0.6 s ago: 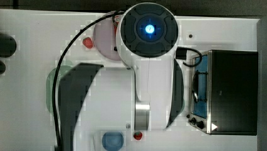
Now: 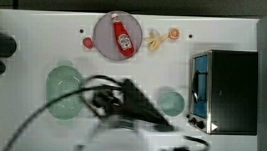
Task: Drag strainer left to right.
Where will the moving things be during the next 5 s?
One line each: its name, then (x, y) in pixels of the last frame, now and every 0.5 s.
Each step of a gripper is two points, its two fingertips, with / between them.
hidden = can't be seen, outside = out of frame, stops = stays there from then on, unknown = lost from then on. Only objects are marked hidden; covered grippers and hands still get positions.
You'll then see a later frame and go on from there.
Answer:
green oval strainer: (65, 92) (65, 92) (65, 92) (65, 92) (66, 93) (67, 93) (69, 93) (80, 92) (98, 91) (115, 90) (130, 89)
gripper: (136, 120)/(111, 94) (77, 111)/(58, 94) (47, 120)/(38, 101) (50, 111)/(48, 92) (71, 107)/(71, 89) (72, 104)/(72, 87) (82, 107)/(82, 90) (93, 98)/(94, 81) (112, 100)/(112, 83) (128, 97)/(128, 80) (143, 96)/(144, 79)

